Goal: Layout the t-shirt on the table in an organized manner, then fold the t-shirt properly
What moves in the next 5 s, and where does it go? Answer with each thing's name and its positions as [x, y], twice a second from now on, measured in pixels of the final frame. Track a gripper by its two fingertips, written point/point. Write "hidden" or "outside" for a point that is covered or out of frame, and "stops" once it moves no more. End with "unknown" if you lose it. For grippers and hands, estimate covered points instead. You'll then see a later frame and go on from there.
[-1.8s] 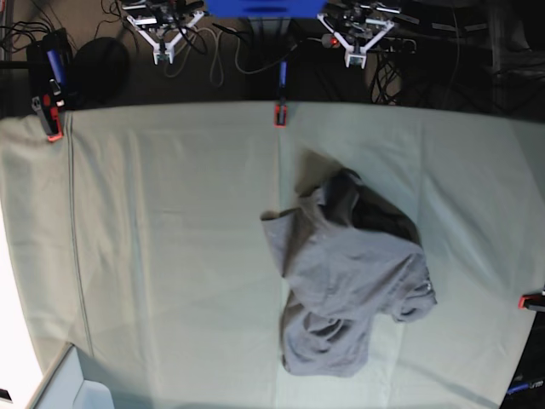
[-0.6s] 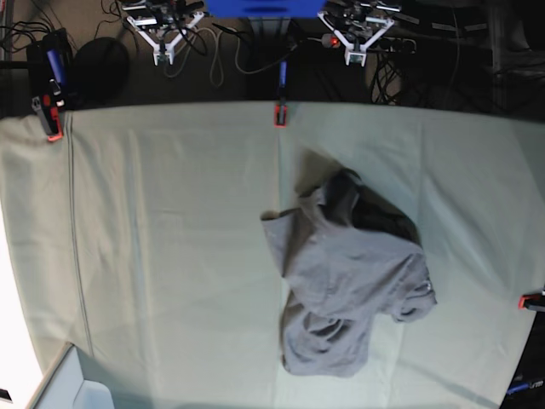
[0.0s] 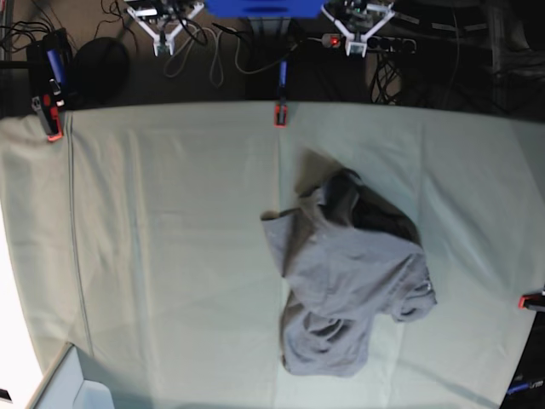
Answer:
grey t-shirt: [345, 271] [345, 271] [345, 271] [345, 271] [345, 271] [345, 272] [324, 294] [260, 285] [221, 266] [220, 265] [245, 258]
robot's left gripper: [349, 17]/[349, 17] [367, 30]/[366, 30] [372, 90]/[372, 90] [377, 191]/[340, 192] [425, 240]/[395, 256] [405, 237]/[378, 254] [354, 323]/[353, 323] [137, 265]/[124, 249] [293, 278]/[263, 271] [377, 266]/[351, 274] [350, 272]/[348, 272]
robot's right gripper: [174, 12]/[173, 13] [165, 33]/[163, 33] [147, 93]/[145, 93] [156, 118]/[134, 119] [155, 108]/[132, 110] [154, 103]/[132, 105] [150, 105]/[128, 107] [142, 94]/[120, 96] [144, 93]/[122, 94] stops

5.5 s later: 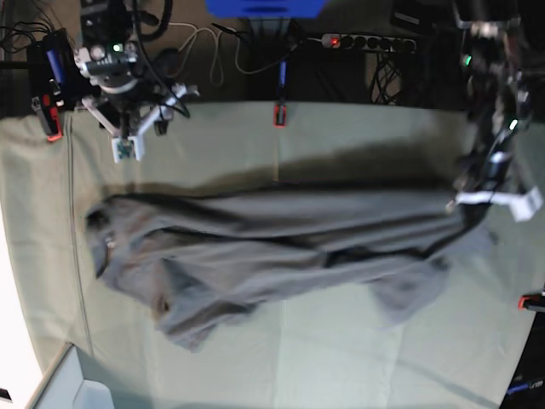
grey t-shirt: [277, 249] [287, 233] [299, 222] [318, 227] [328, 230] [328, 228] [327, 228] [330, 232] [329, 255] [325, 278] [312, 303]
robot's left gripper: [467, 229]/[466, 230] [514, 168]/[513, 169] [520, 169]/[520, 170] [525, 184]/[524, 185] [530, 196]/[530, 197] [528, 192]/[527, 193] [528, 192]/[527, 193] [542, 223]/[541, 224] outside outside outside
robot's right gripper: [161, 126]/[139, 128] [201, 158]/[172, 163] [201, 149]/[173, 154] [204, 253]/[176, 256] [204, 272]/[175, 276] [190, 241]/[162, 242] [181, 240]/[176, 240] [159, 235]/[156, 236] [100, 240]/[97, 240] [64, 346]/[61, 346] outside

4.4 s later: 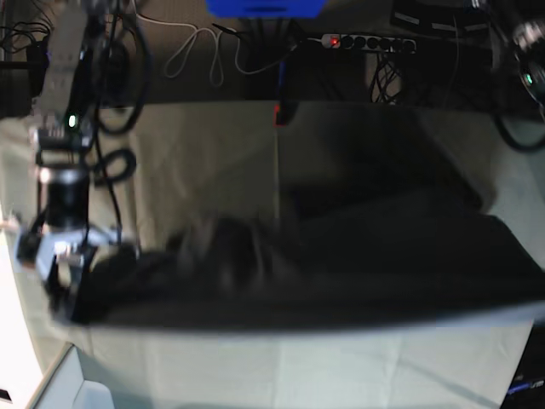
grey t-shirt: [328, 273] [314, 298] [301, 323] [296, 302] [287, 314] [277, 310] [277, 310] [277, 310] [277, 310] [277, 304] [279, 270]
robot's left gripper: outside outside outside outside outside [482, 383]/[444, 407] [473, 281]/[433, 298] [462, 232]/[426, 249] [435, 242]/[434, 243] [407, 210]/[406, 210] [485, 214]/[484, 214]
robot's right gripper: [75, 303]/[72, 303] outside outside outside outside outside [139, 316]/[106, 314] [168, 237]/[136, 236] [188, 238]/[157, 236] [169, 231]/[166, 230] [117, 232]/[114, 231]

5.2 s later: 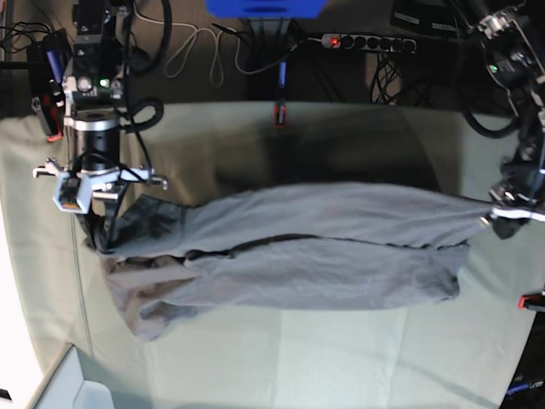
grey t-shirt: [281, 252] [313, 315] [301, 318] [278, 305] [255, 291] [262, 263] [264, 241] [260, 229] [257, 226] [260, 245] [261, 253]
robot's left gripper: [500, 231]/[499, 231] [484, 382]/[483, 382] outside outside [460, 296]/[460, 296] [478, 192]/[477, 192] [485, 150]/[485, 150] [483, 129]/[482, 129] [485, 143]/[484, 143] [489, 190]/[489, 190] [485, 215]/[485, 215]
robot's right gripper: [106, 246]/[103, 246] [95, 376]/[92, 375] outside outside [77, 263]/[74, 263] [72, 166]/[69, 165] [65, 128]/[62, 127] [73, 79]/[70, 79] [78, 97]/[75, 97] [79, 167]/[76, 167] [103, 237]/[100, 236]

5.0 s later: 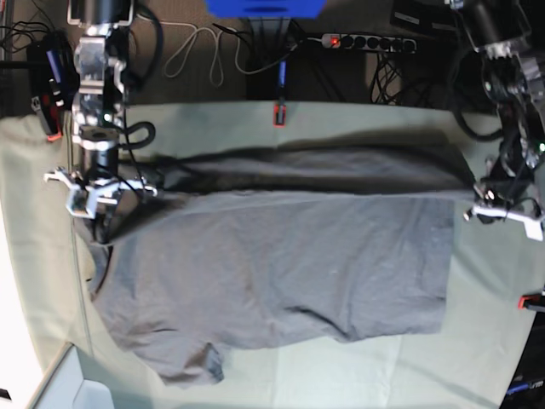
robot's left gripper: [485, 215]/[485, 215] [472, 232]/[471, 232] [469, 221]/[452, 237] [459, 171]/[433, 192] [457, 166]/[438, 183] [448, 176]/[447, 177] [446, 174]/[445, 175] [453, 182]/[451, 183] [471, 190]/[470, 191] [476, 183]/[475, 184] [472, 189]/[470, 191]
robot's right gripper: [103, 237]/[100, 236] [115, 262]/[112, 262] [139, 271]/[113, 272] [107, 225]/[80, 222] [91, 189]/[65, 185] [111, 190]/[86, 189] [88, 188]/[63, 185] [103, 183]/[85, 182] [77, 186]/[74, 186] [70, 189]/[67, 189] [71, 205]/[68, 204]

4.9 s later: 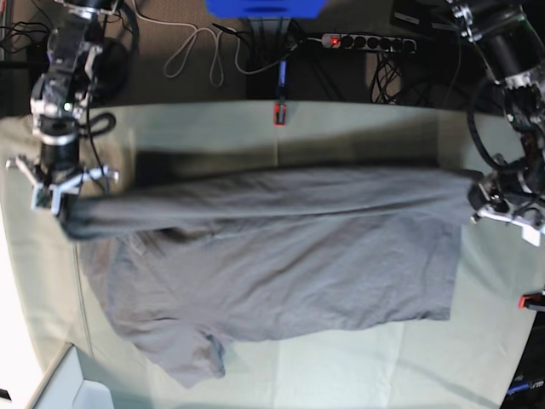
grey t-shirt: [261, 257] [262, 238] [262, 218] stops
robot's left gripper: [480, 199]/[478, 200] [476, 176]/[475, 177] [478, 132]/[476, 133] [473, 134]/[472, 135] [482, 122]/[462, 137] [482, 119]/[462, 134] [490, 138]/[471, 155] [471, 159]/[452, 178] [471, 149]/[453, 165] [461, 158]/[460, 159] [462, 157]/[460, 158]
robot's right gripper: [67, 220]/[64, 220] [71, 185]/[68, 185] [71, 146]/[68, 146] [78, 120]/[75, 120] [94, 119]/[92, 119] [77, 119]/[54, 118] [114, 169]/[83, 171] [133, 194]/[103, 196] [128, 198]/[99, 200] [137, 213]/[108, 216] [138, 201]/[128, 203]

